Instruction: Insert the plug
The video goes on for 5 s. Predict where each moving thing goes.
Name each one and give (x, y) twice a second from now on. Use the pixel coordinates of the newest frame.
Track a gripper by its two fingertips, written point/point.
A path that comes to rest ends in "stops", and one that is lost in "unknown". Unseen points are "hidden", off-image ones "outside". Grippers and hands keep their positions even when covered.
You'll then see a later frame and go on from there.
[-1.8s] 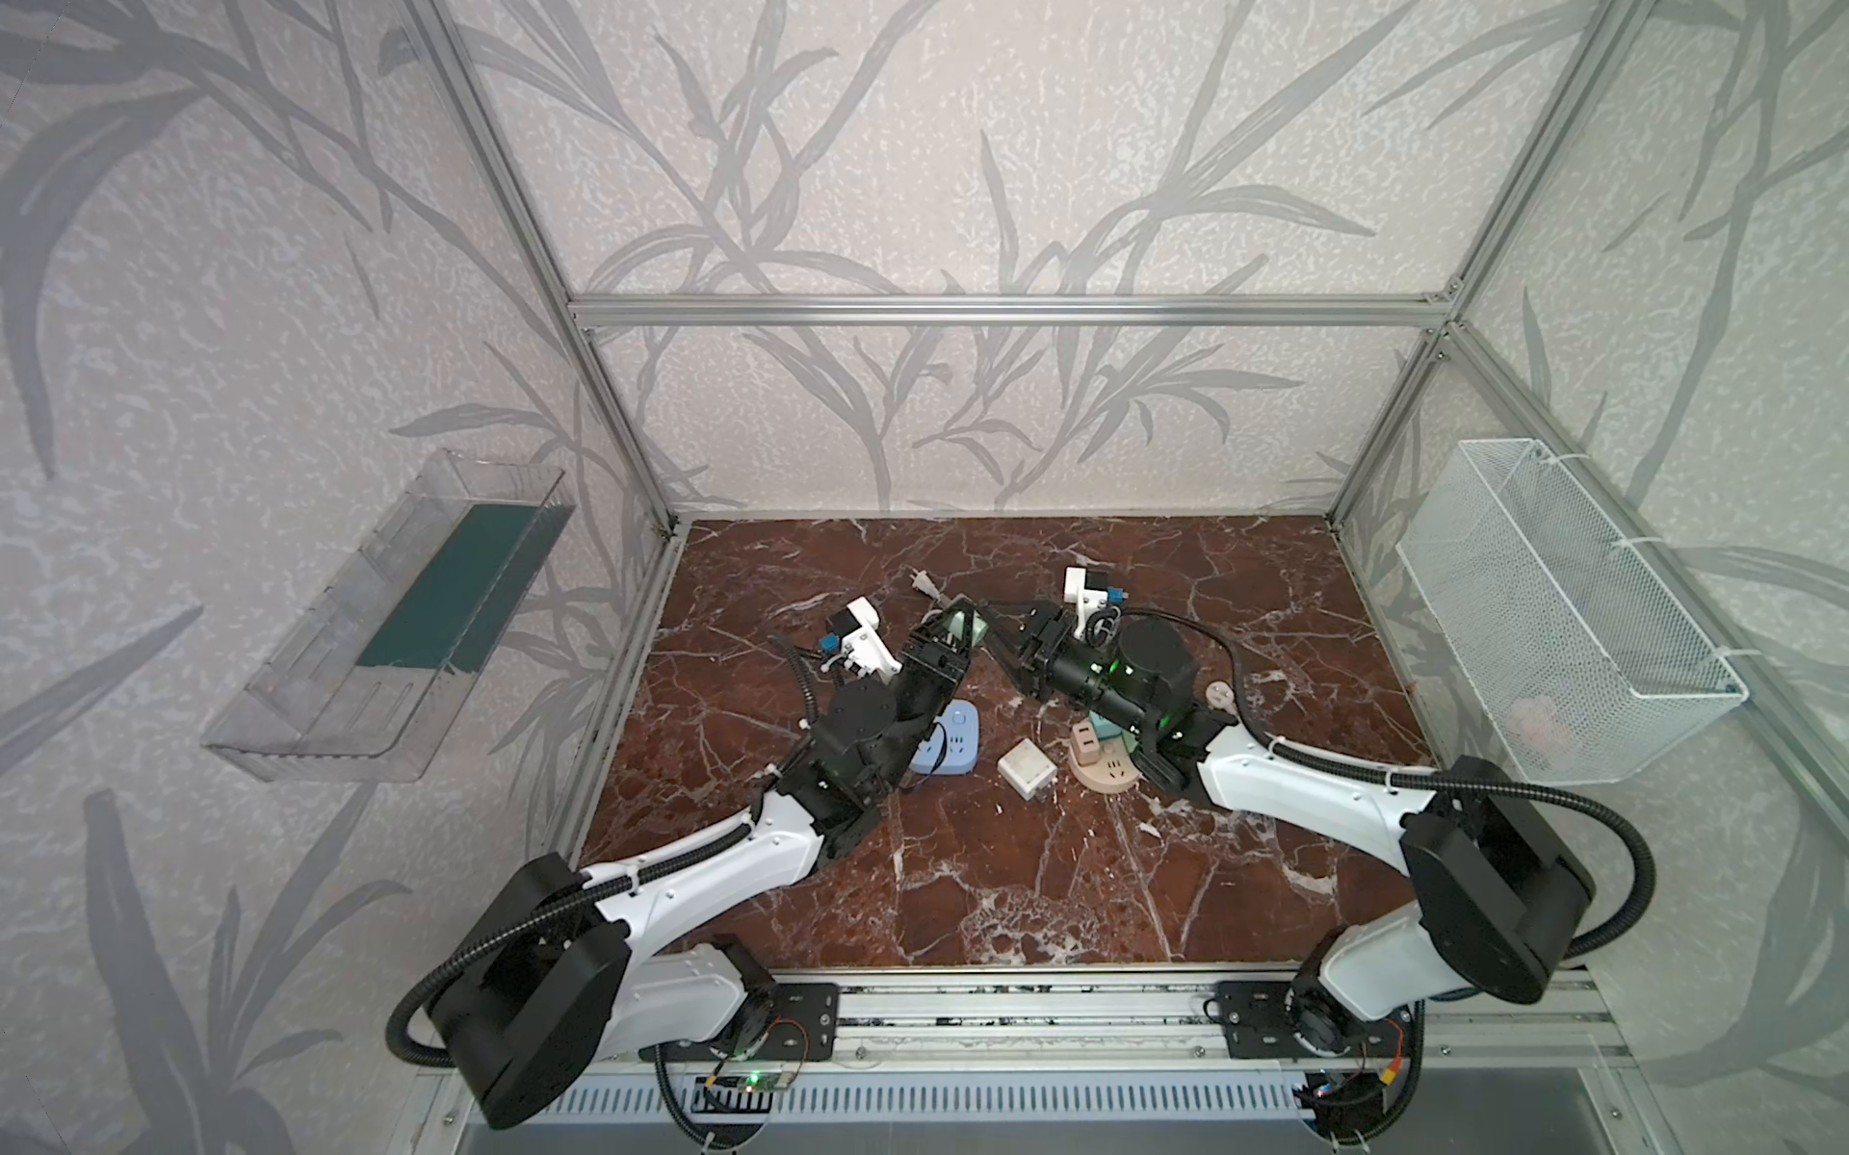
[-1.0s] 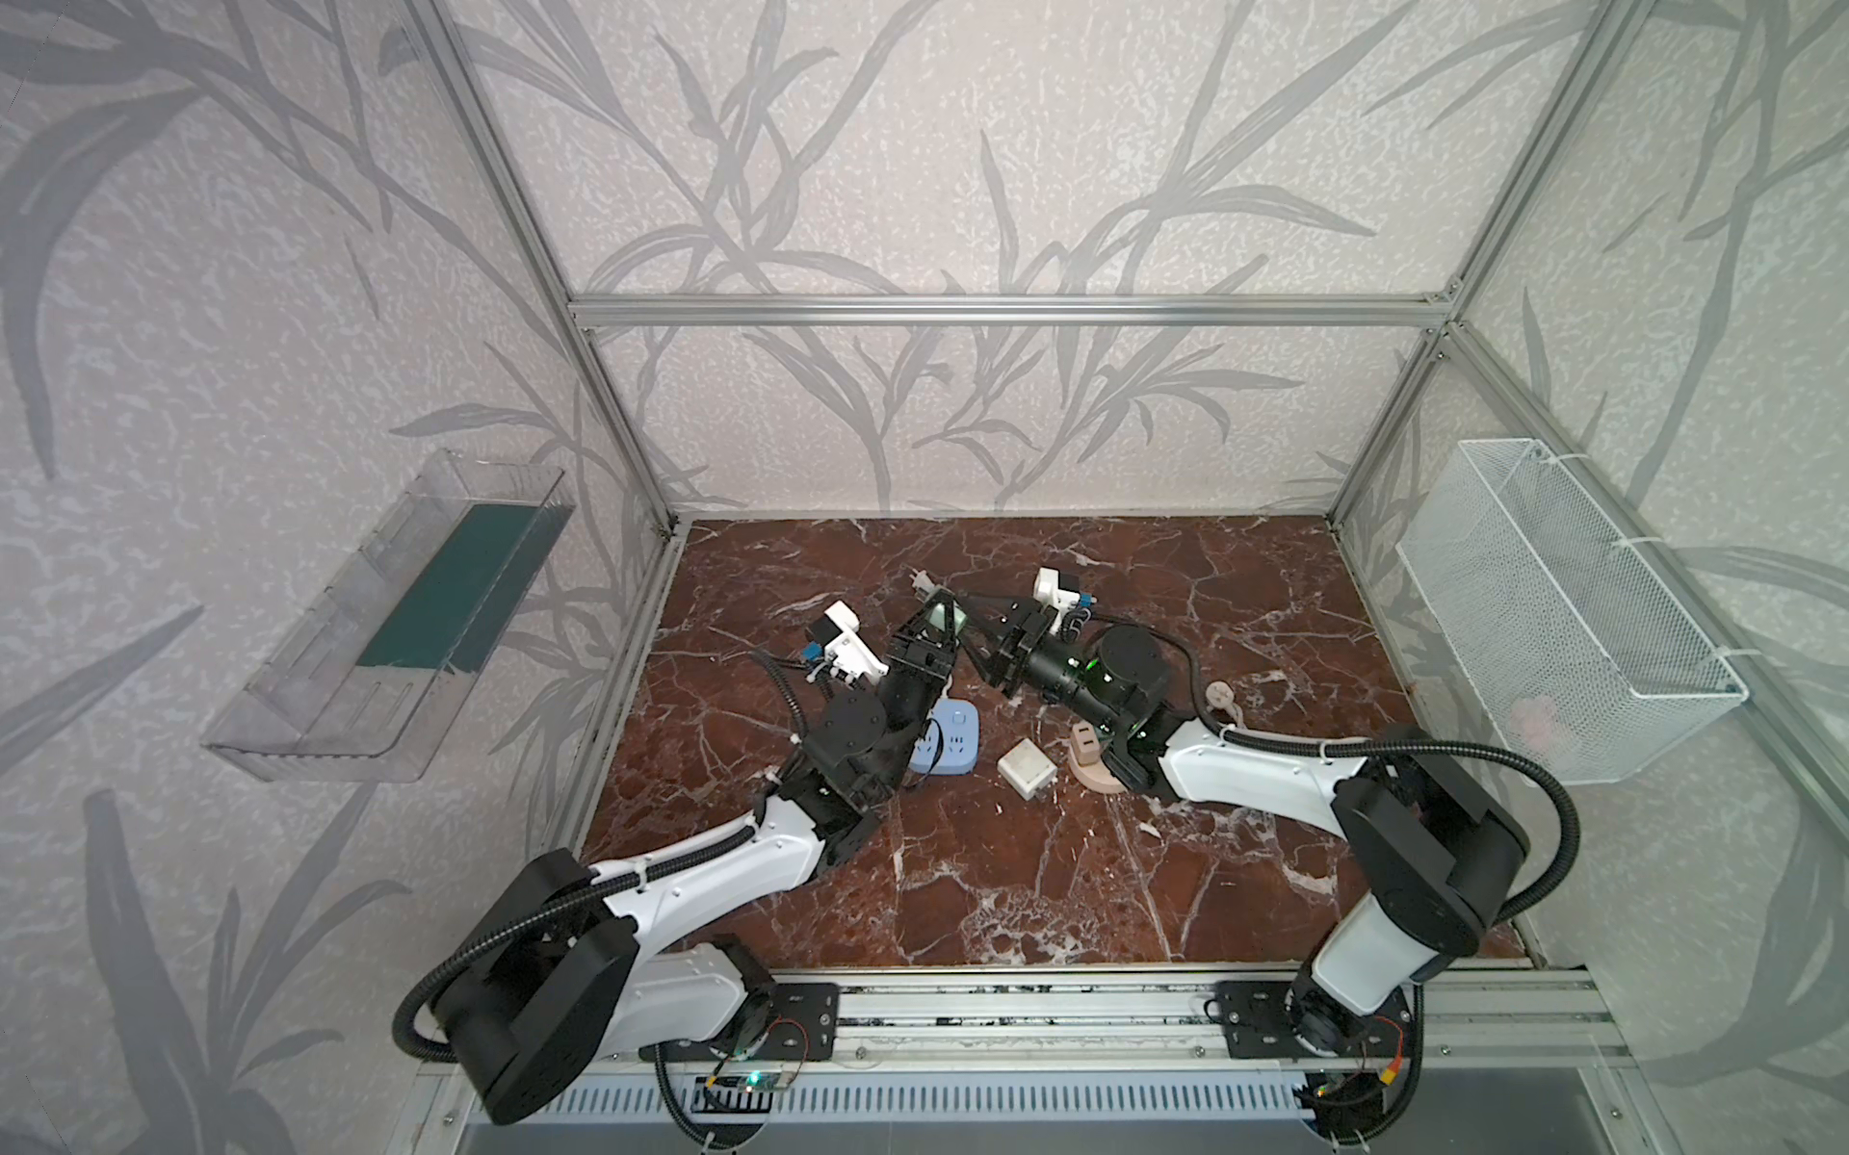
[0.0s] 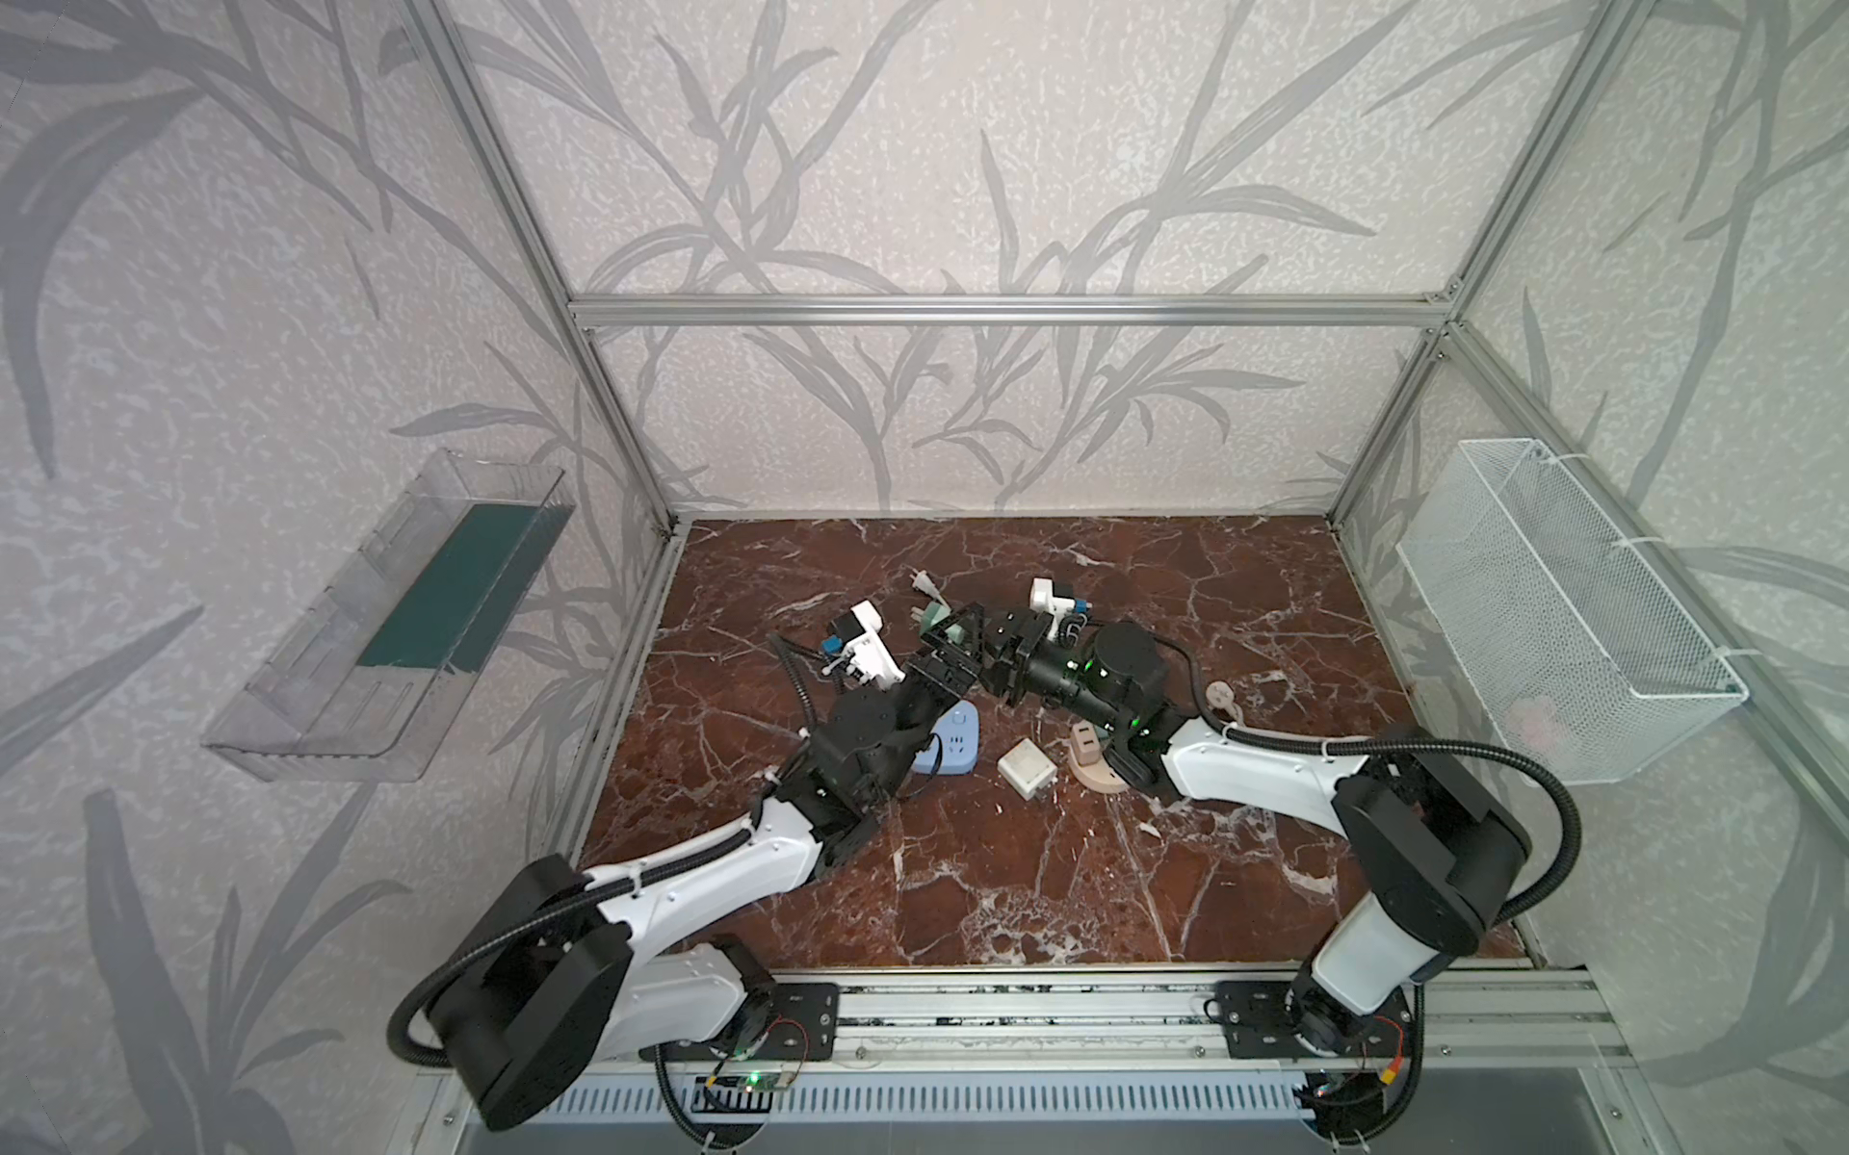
green plug adapter: (951, 629) (966, 661) (994, 687) (1017, 696) (1005, 681) (988, 671) (968, 677) (969, 666) (978, 658) stops
robot's left gripper: (951, 635)/(981, 607) (895, 622)/(960, 613) (874, 656)/(937, 644) (899, 675)/(923, 642) (932, 702)/(937, 658) (966, 698)/(967, 656) (975, 687)/(973, 648) (979, 669)/(977, 650) stops
robot's right gripper: (958, 611)/(956, 631) (974, 640)/(977, 661) (1000, 671)/(1010, 686) (1022, 684)/(1036, 688) (1012, 669)/(1024, 672) (996, 659)/(1005, 660) (972, 674)/(983, 666) (975, 660)/(987, 649) (970, 659)/(985, 645) (959, 677)/(980, 656) (977, 683)/(1000, 657)

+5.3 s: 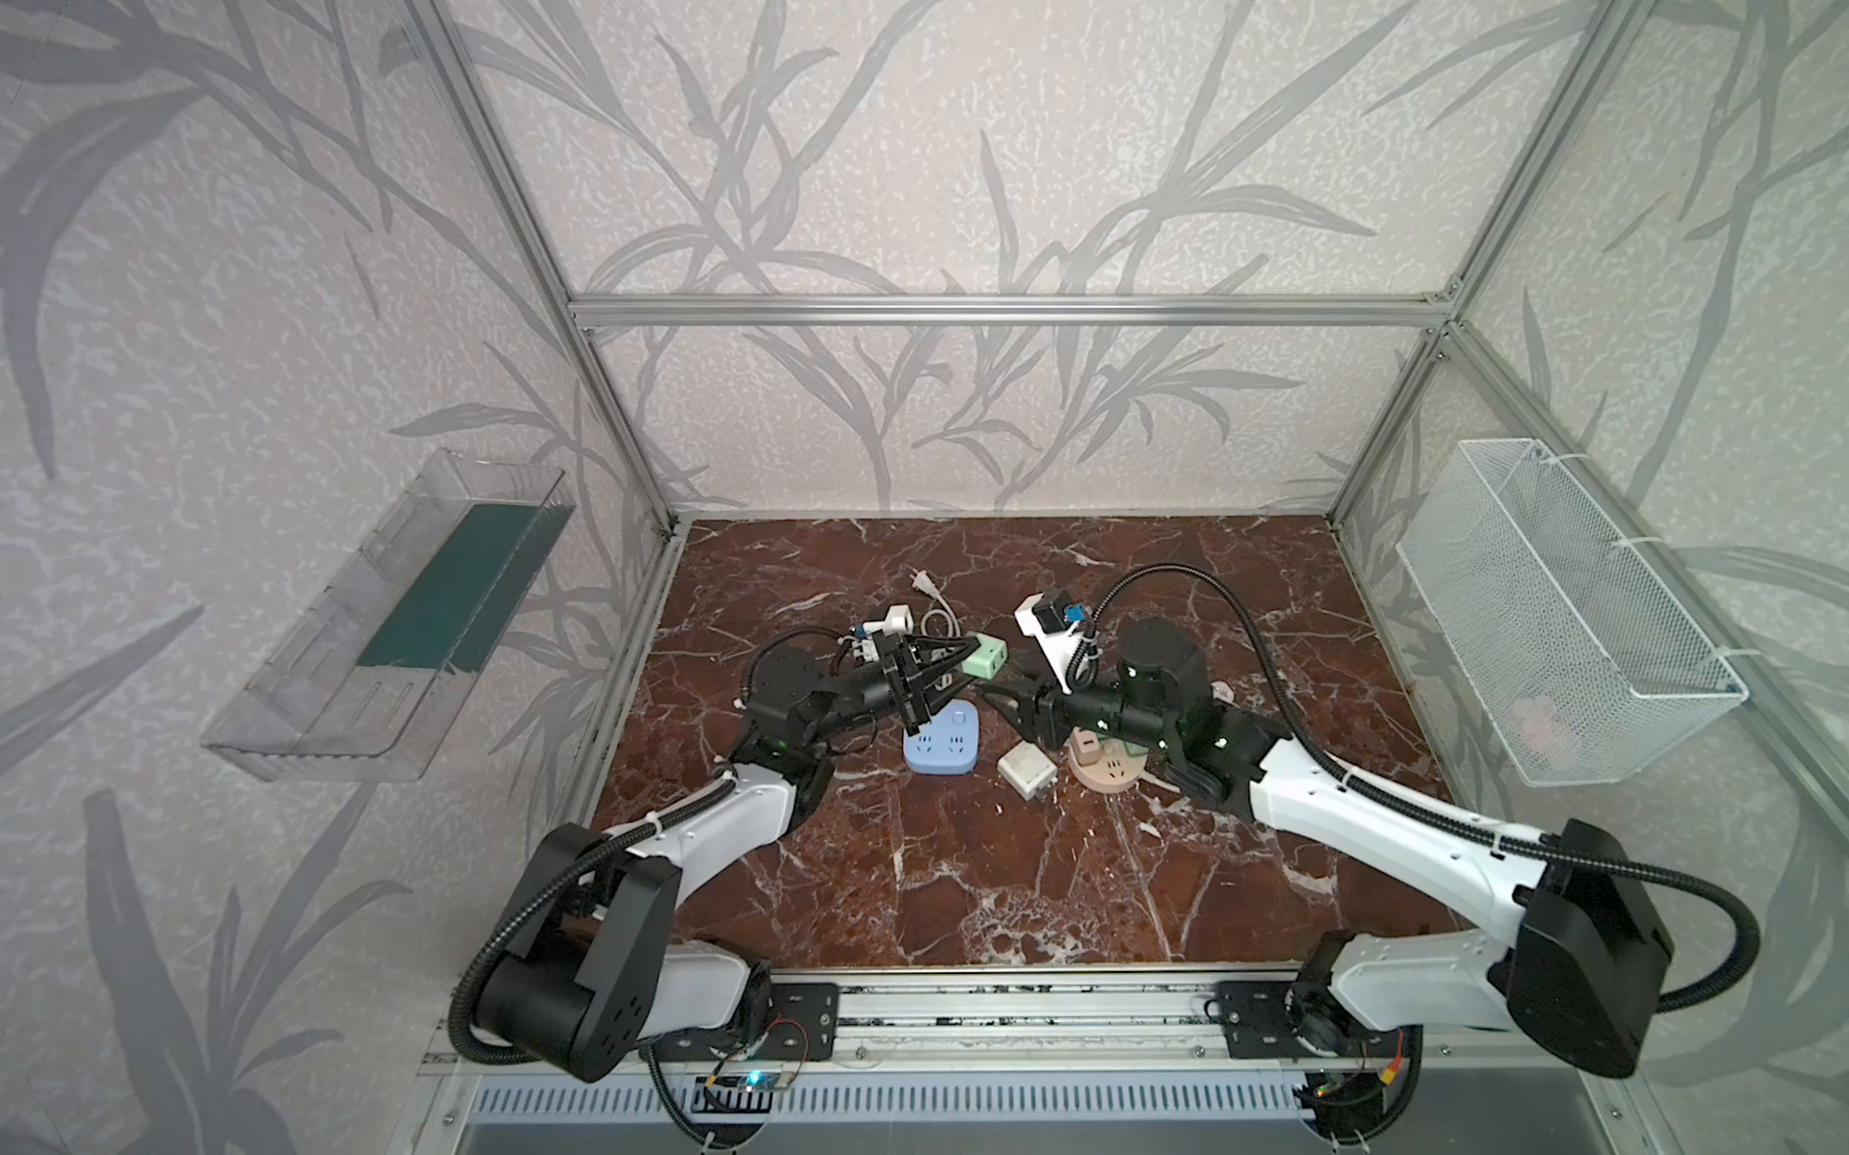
green plug adapter: (982, 658) (982, 653) (982, 647) (982, 643) (979, 638) hidden hidden (933, 673) (933, 680) (929, 690) (924, 703)
robot's left gripper: (982, 663)/(980, 650) (982, 662)/(979, 650) (982, 656)/(978, 644) (981, 653)/(977, 640) (937, 655)/(957, 605) (812, 723)/(864, 678) (784, 738)/(844, 695) (784, 747)/(845, 707) (785, 755)/(846, 715) stops
robot's right gripper: (977, 690)/(1000, 661) (974, 668)/(993, 645) (969, 663)/(989, 639) (968, 658)/(985, 638) (974, 641)/(994, 627) (965, 609)/(991, 609) (908, 618)/(937, 621) (921, 671)/(950, 673) (920, 669)/(949, 673) (912, 681)/(941, 685) (909, 697)/(937, 700)

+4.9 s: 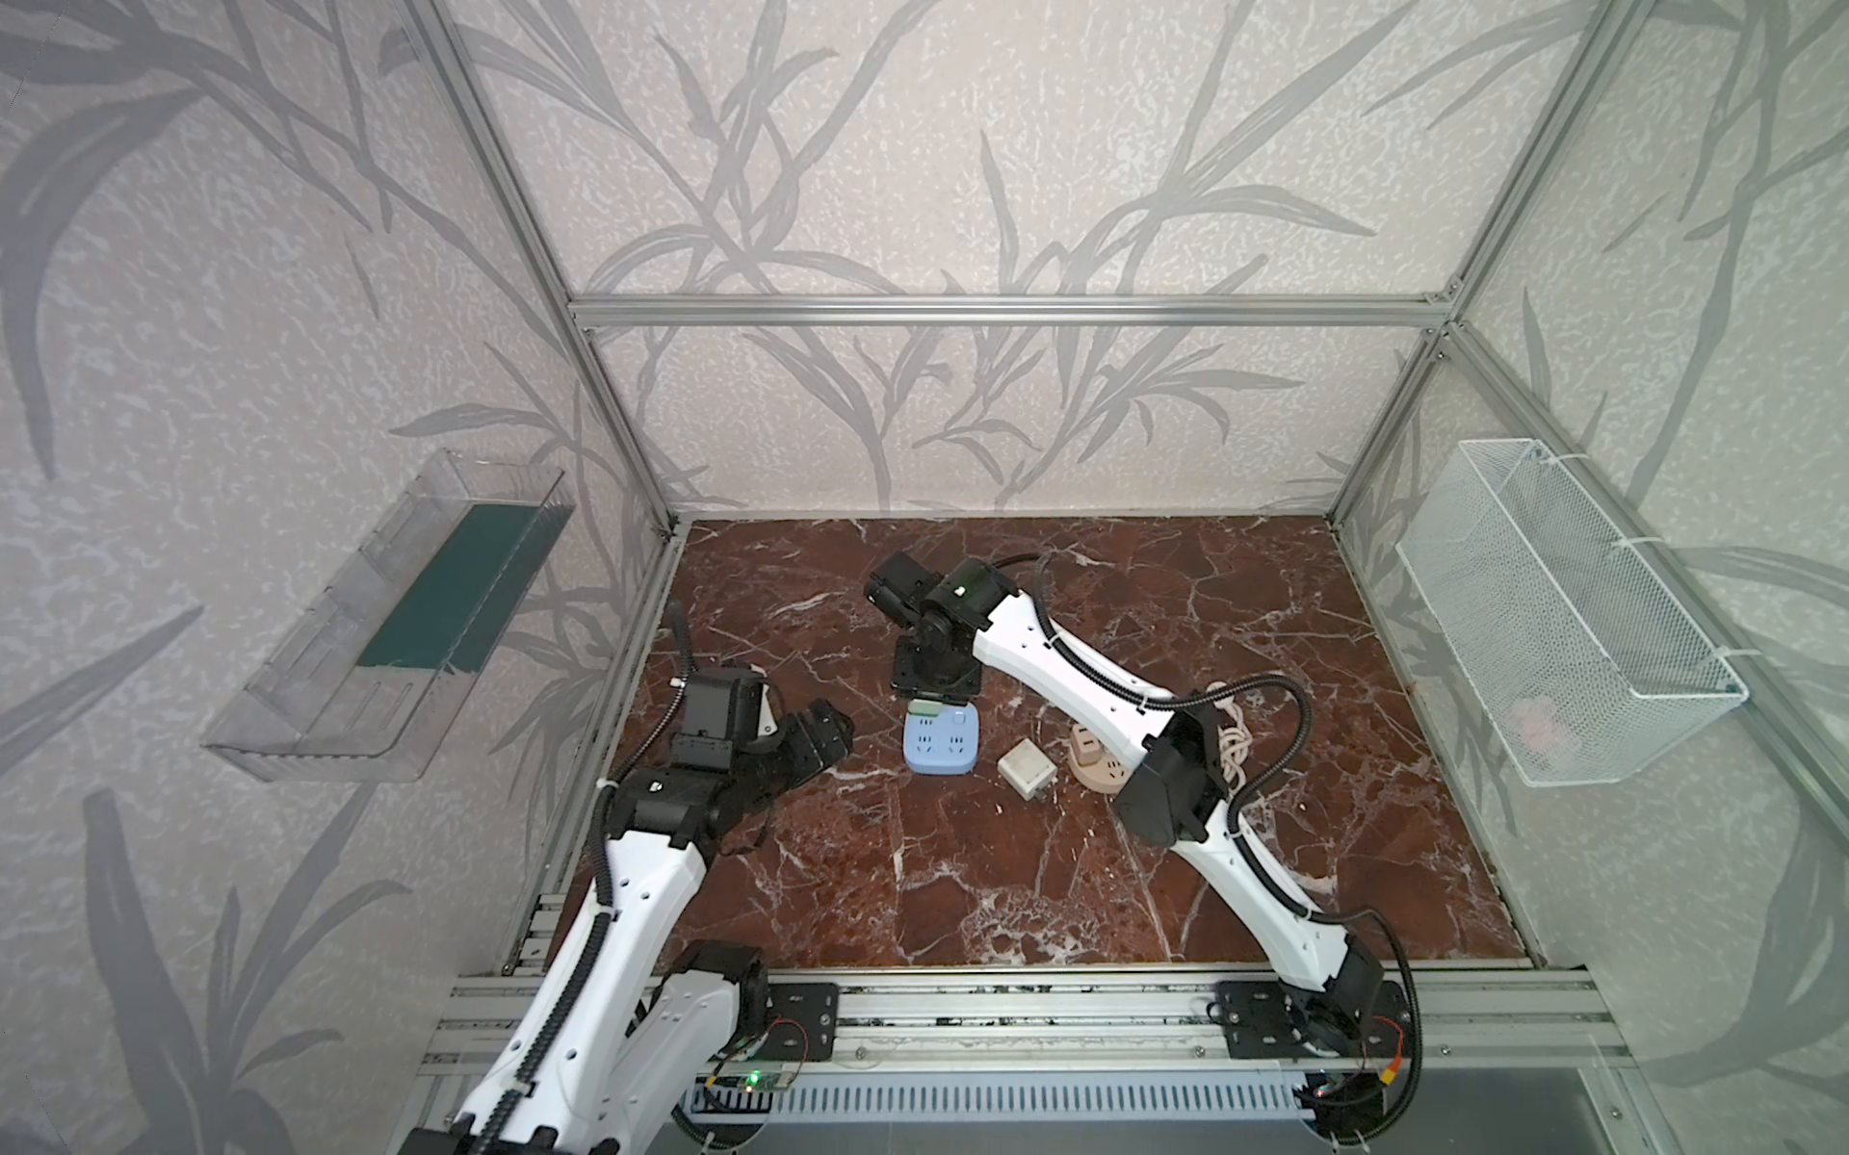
green plug adapter: (924, 702) (924, 707) (927, 707) (929, 709) (930, 710) (930, 710) (926, 712) (924, 716) (952, 734) (960, 740) (965, 745)
blue square power strip: (942, 736) (942, 736) (942, 736) (942, 736) (942, 736) (942, 736) (938, 736) (936, 736) (969, 756) (978, 762) (982, 765)
robot's right gripper: (910, 694)/(937, 698) (910, 700)/(938, 703) (916, 697)/(944, 700) (919, 700)/(947, 703) (918, 701)/(945, 703) (914, 704)/(942, 706) (912, 706)/(939, 708) (908, 709)/(935, 710) (934, 730)/(962, 726) (950, 746)/(977, 740) (945, 746)/(972, 743)

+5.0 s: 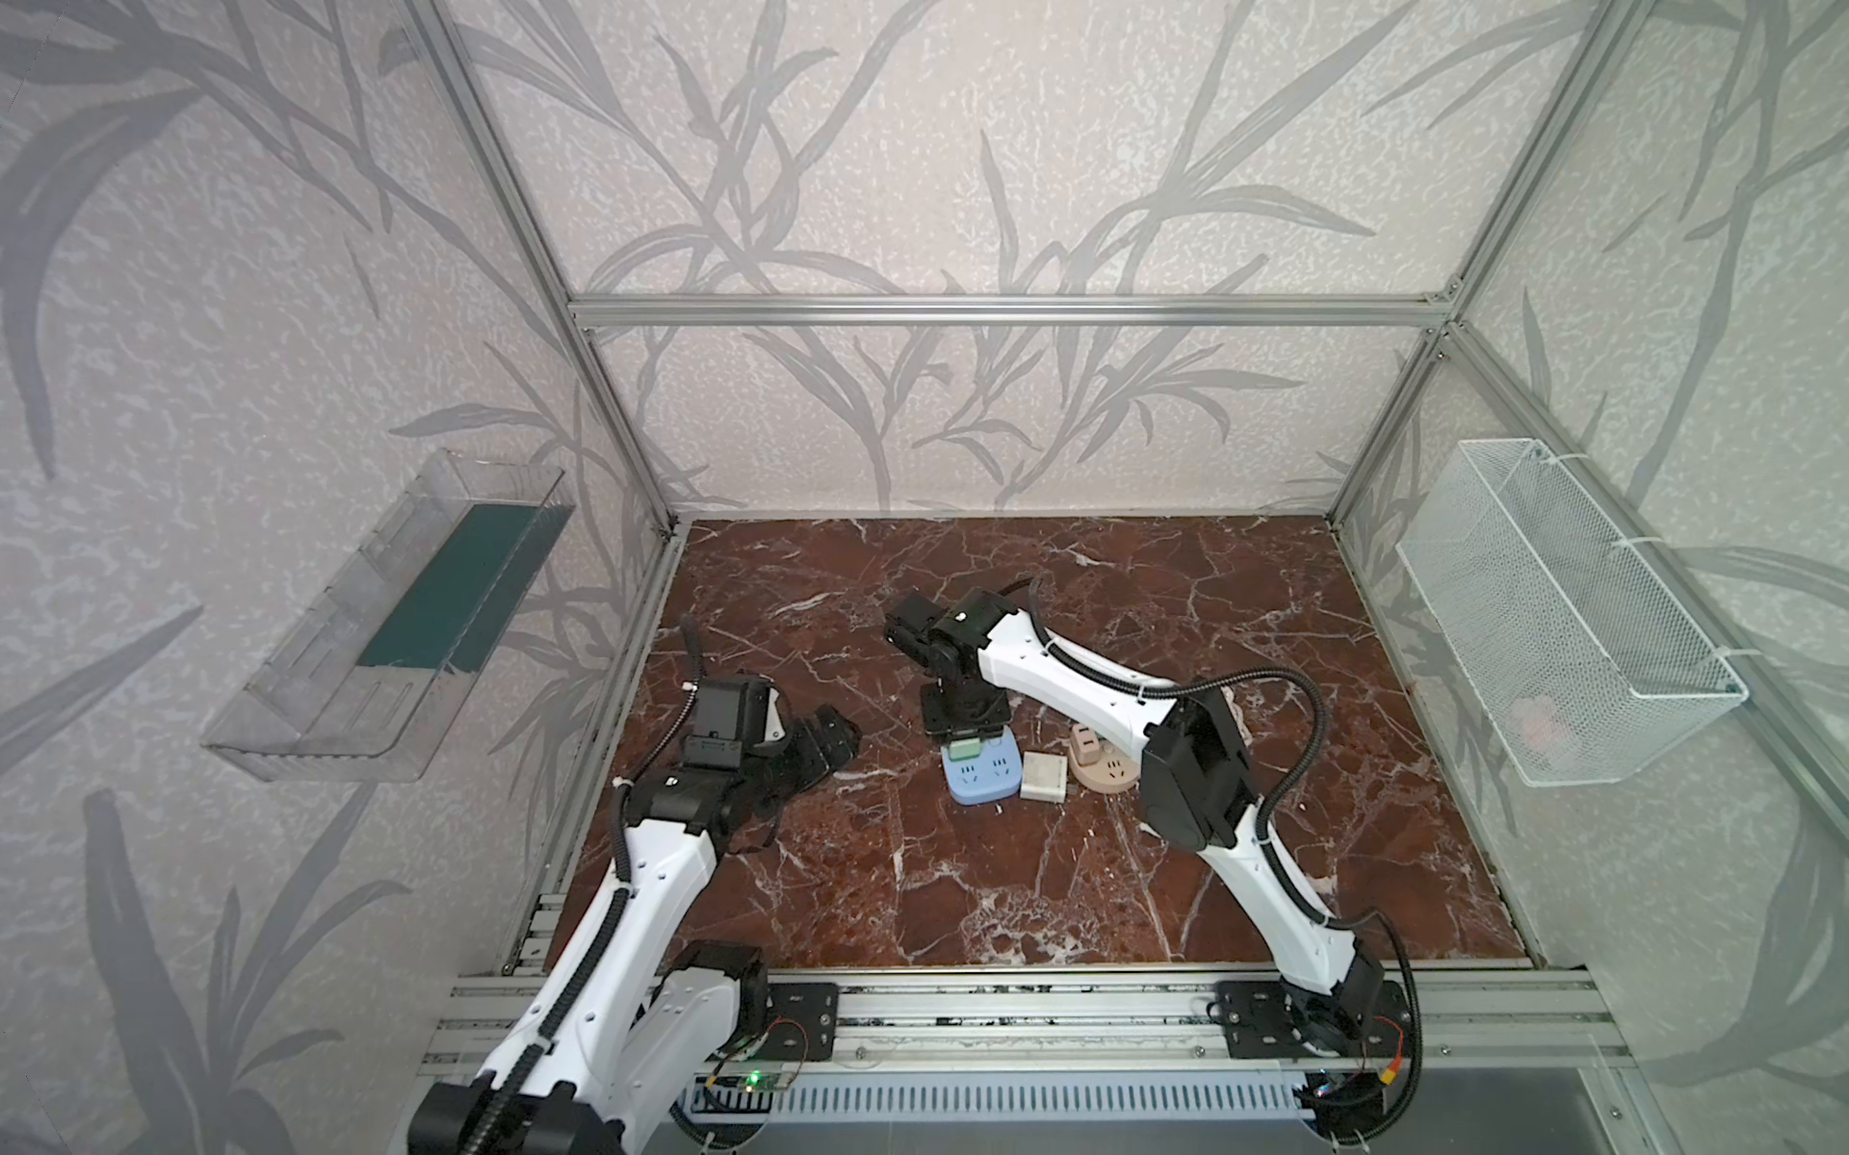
robot's right gripper: (945, 746)/(972, 743) (922, 730)/(949, 731) (922, 731)/(949, 731) (920, 731)/(950, 730) (904, 723)/(955, 718) (1001, 751)/(1043, 720) (999, 763)/(1029, 723) (1019, 796)/(1042, 752) stops

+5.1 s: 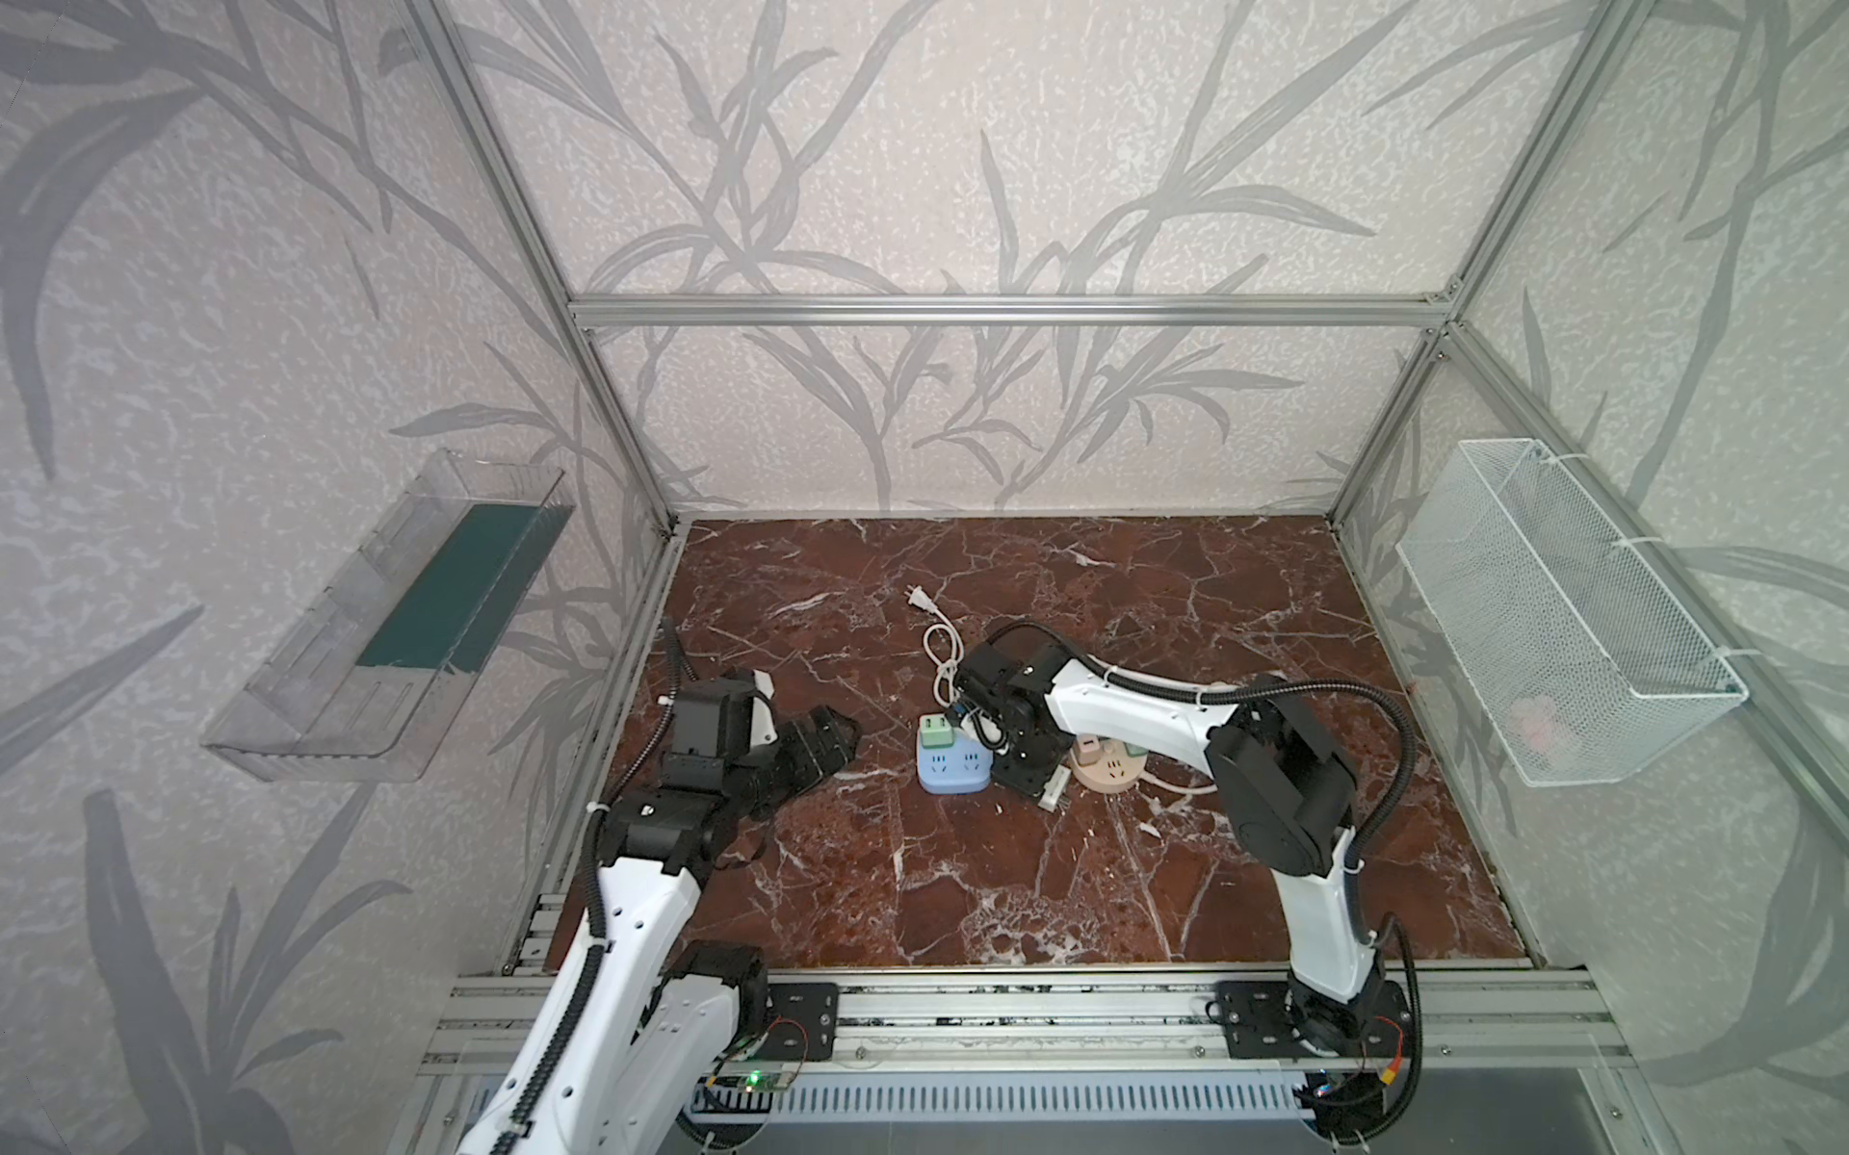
white plug adapter: (1043, 780) (1026, 751) (996, 733) (966, 716) (941, 702) (935, 705) (925, 709) (958, 711) (1016, 710) stops
robot's left gripper: (805, 767)/(860, 729) (808, 757)/(860, 722) (885, 727)/(928, 724) (903, 708)/(941, 708) (903, 702)/(932, 702) (910, 696)/(922, 695) (908, 706)/(921, 706) (943, 699)/(955, 701) (1008, 702)/(1010, 703) stops
robot's right gripper: (1020, 792)/(1037, 760) (995, 744)/(1023, 719) (980, 652)/(1022, 650) (909, 675)/(953, 677) (898, 685)/(942, 689) (889, 681)/(932, 687) (898, 665)/(956, 686) (1051, 638)/(1087, 645) (1064, 708)/(1087, 697) (1059, 705)/(1064, 699) (1042, 715)/(1044, 710)

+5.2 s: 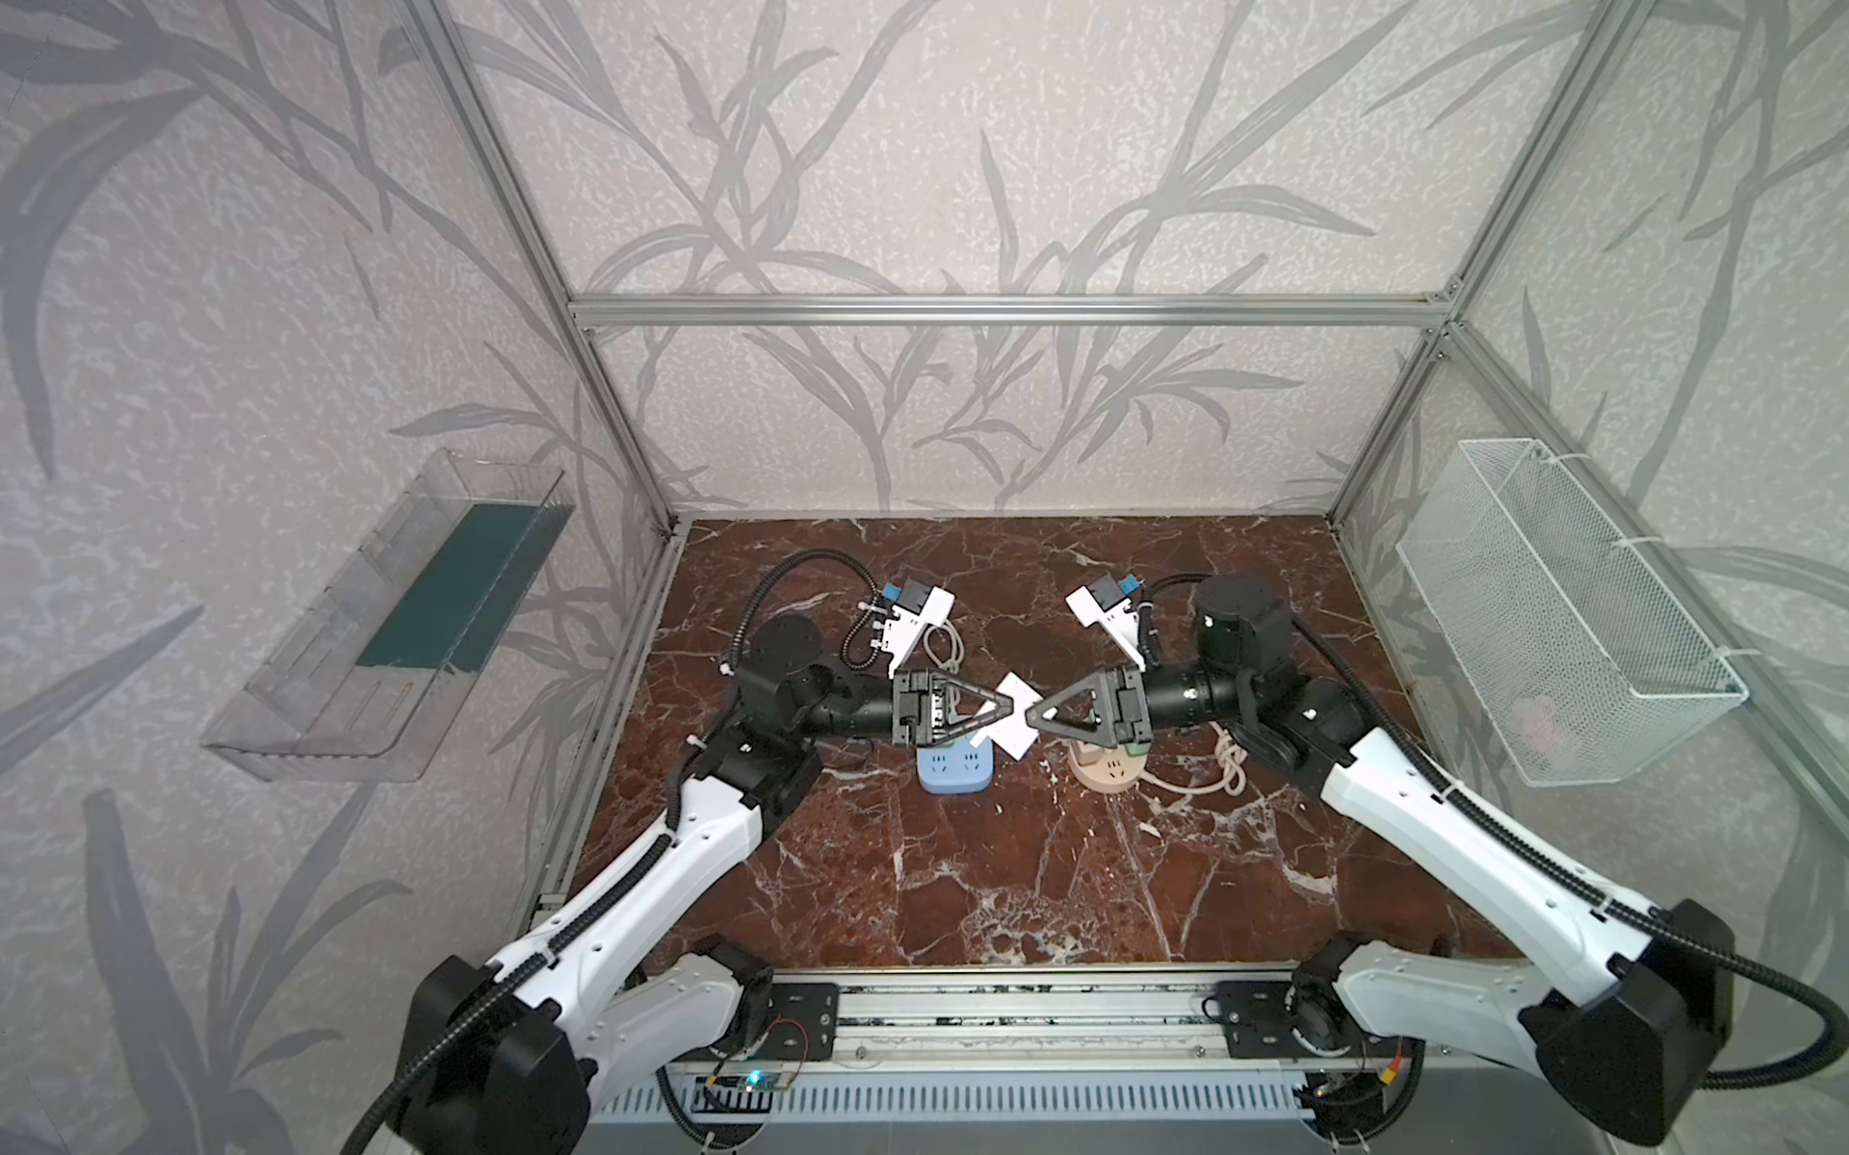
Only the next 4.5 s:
robot's left gripper: (1008, 709)/(1009, 711) (1008, 711)/(1008, 714) (1008, 707)/(1012, 710) (932, 673)/(966, 668) (826, 702)/(891, 686) (792, 731)/(863, 715) (796, 732)/(866, 715) (814, 735)/(880, 716) stops
robot's right gripper: (1029, 721)/(1031, 717) (1016, 723)/(1016, 720) (1014, 722)/(1016, 719) (1017, 717)/(1028, 717) (1009, 720)/(1028, 717) (997, 718)/(1020, 715) (977, 729)/(999, 729) (967, 735)/(988, 736) stops

